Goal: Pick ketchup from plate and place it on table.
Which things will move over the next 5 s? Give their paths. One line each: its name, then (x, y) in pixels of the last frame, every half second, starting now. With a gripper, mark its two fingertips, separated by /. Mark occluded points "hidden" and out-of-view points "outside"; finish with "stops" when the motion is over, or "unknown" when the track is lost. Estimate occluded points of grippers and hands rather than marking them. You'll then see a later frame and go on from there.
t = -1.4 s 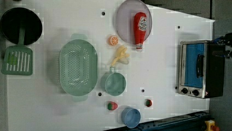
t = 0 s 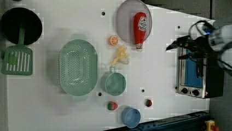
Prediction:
red plush ketchup bottle: (140, 30) (140, 30) (140, 30) (140, 30) (139, 28) (141, 26) (169, 22) (198, 29) (198, 51) (181, 64) (169, 67)
black robot gripper: (166, 49)/(178, 58) (152, 40)/(165, 45) (139, 34)/(152, 37) (133, 33)/(145, 35) (131, 31)/(141, 33) (133, 29)/(140, 30) (159, 25)/(166, 25) (186, 30)/(193, 31) (187, 50)/(194, 51) (173, 62)/(180, 63) (167, 62)/(175, 66)

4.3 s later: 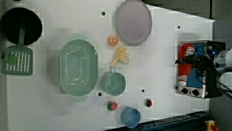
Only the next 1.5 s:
red plush ketchup bottle: (185, 63) (173, 66) (162, 68) (150, 71)
black robot gripper: (175, 62)/(182, 63) (169, 62)/(177, 65) (163, 62)/(172, 67) (157, 61)/(167, 70)

